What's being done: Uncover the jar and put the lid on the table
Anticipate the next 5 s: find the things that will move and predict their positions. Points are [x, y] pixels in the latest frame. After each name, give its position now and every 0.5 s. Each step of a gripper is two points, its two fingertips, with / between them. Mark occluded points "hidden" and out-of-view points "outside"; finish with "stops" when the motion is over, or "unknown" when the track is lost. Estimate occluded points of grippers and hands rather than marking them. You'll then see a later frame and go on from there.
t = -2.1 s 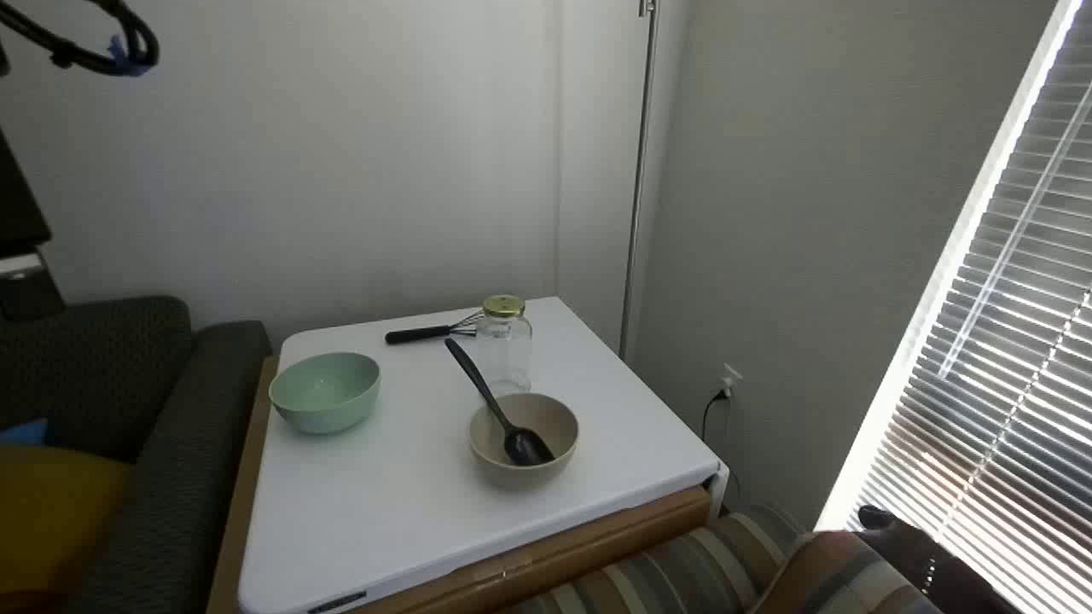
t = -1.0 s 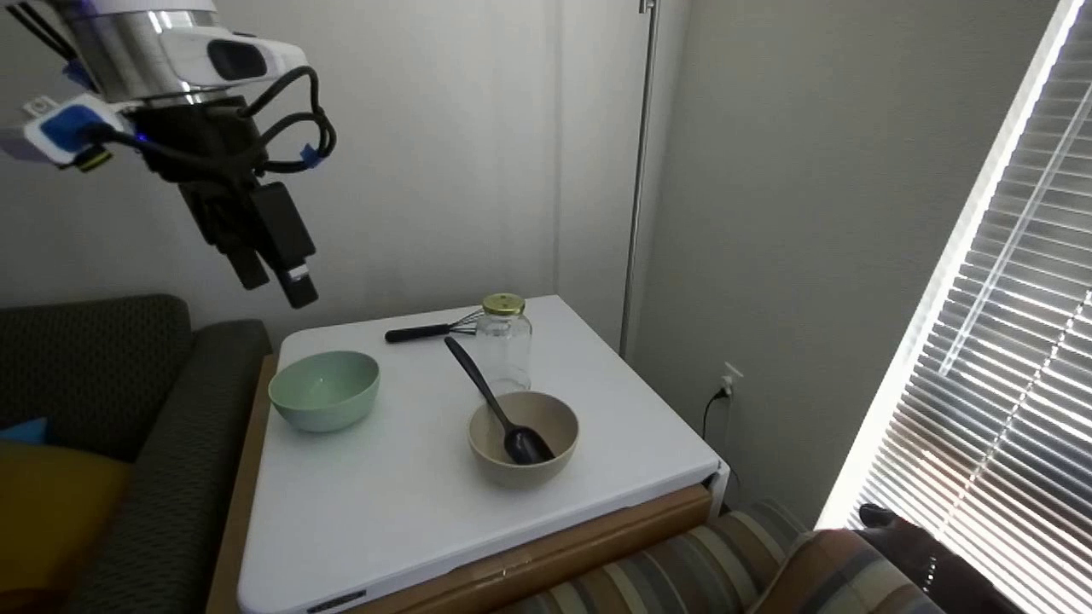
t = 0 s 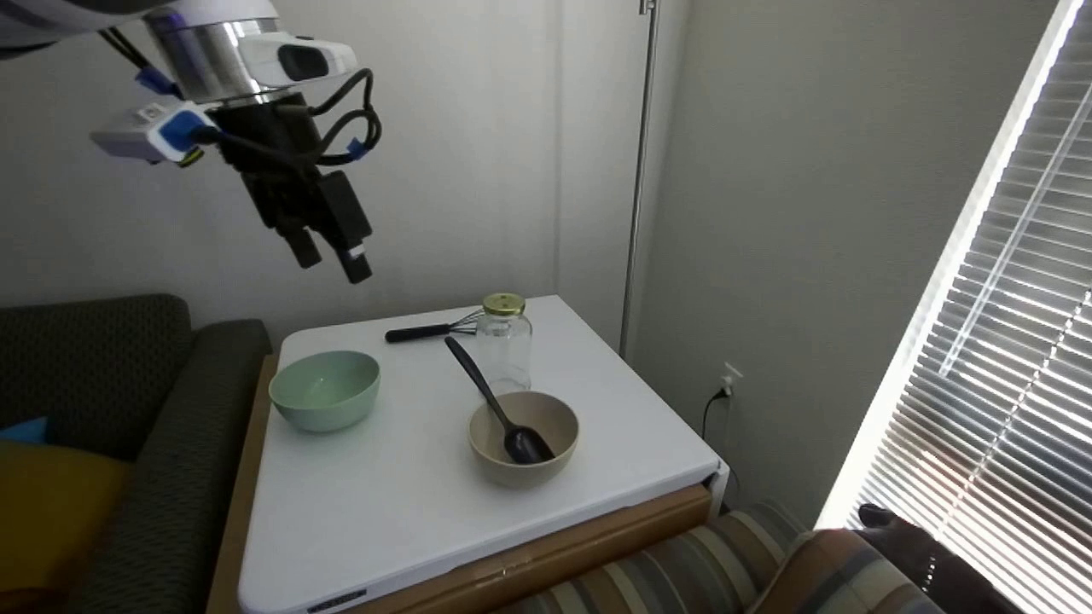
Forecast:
gripper: [362, 276]/[314, 264] [449, 243]/[406, 232] [459, 239]/[419, 225] [507, 289]/[469, 275] [522, 301]/[497, 276] [526, 318]/[508, 292] [525, 311]/[510, 285] [523, 317]/[512, 293] [511, 334]/[503, 310] [497, 326]/[491, 304] [495, 320]/[490, 299]

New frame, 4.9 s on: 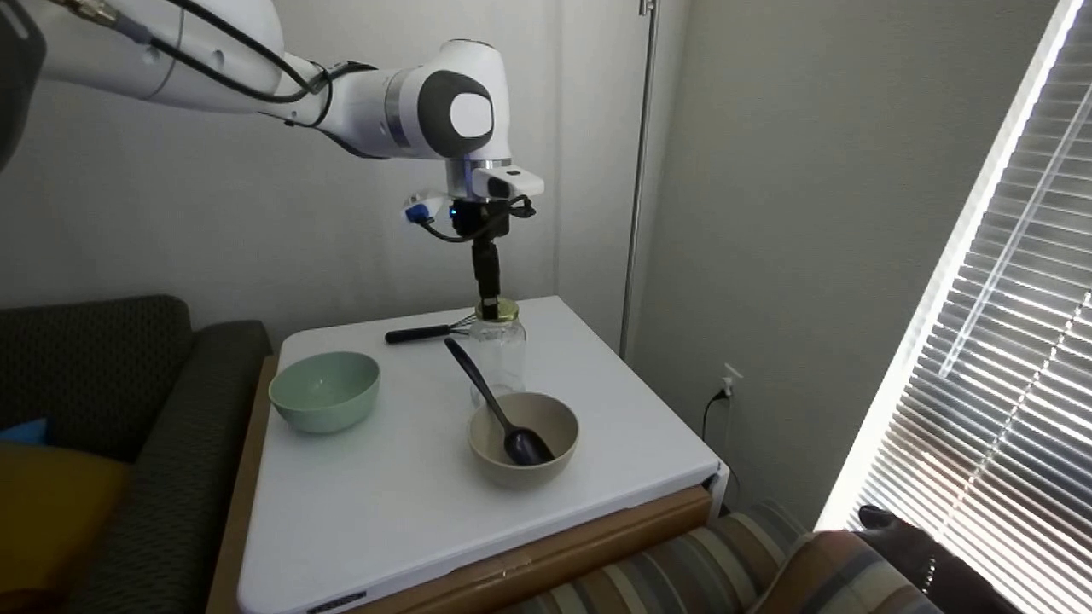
gold jar lid: [498, 310] [498, 310] [498, 310] [499, 306] [502, 283] [488, 266] [475, 250] [455, 285] [434, 337] [412, 368] [395, 393]
gripper: [492, 318]/[486, 297] [497, 324]/[491, 302] [491, 327]/[488, 311] [493, 326]/[487, 309] [506, 295]/[489, 284] [497, 259]/[468, 252] [484, 256]/[453, 251] [477, 285]/[448, 278] [438, 359]/[414, 349] [402, 405]/[379, 392] [398, 411]/[376, 397]

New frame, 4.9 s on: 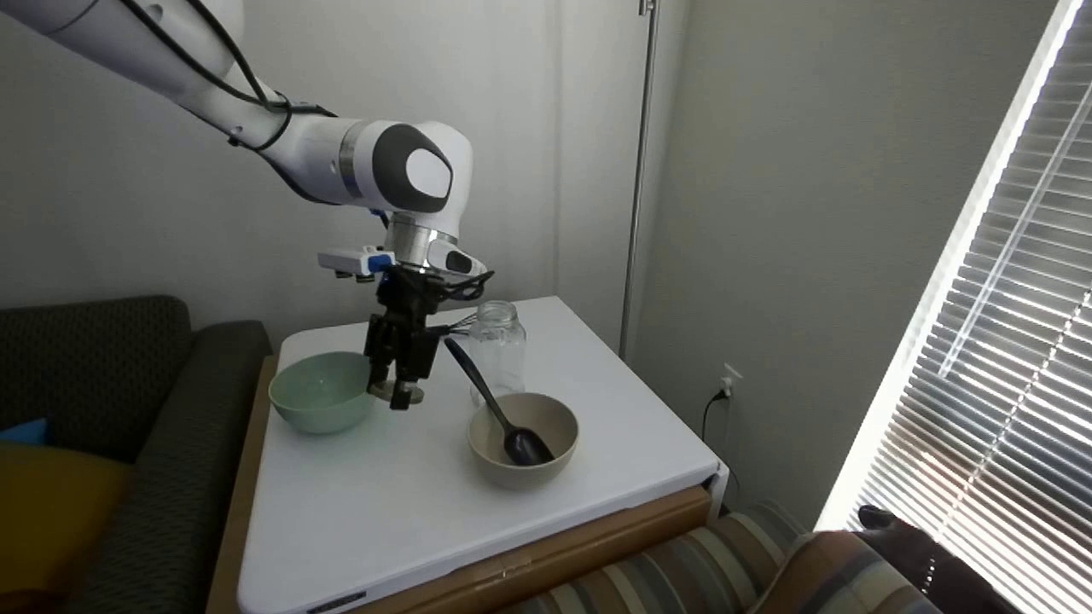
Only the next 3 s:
gold jar lid: [396, 391] [392, 402] [389, 415] [385, 444] [382, 471] stops
gripper: [401, 407]/[378, 393] [390, 413]/[372, 399] [385, 434]/[374, 414] [368, 485]/[369, 451] [368, 493]/[374, 461] [373, 488]/[383, 453] [375, 454]/[384, 418]

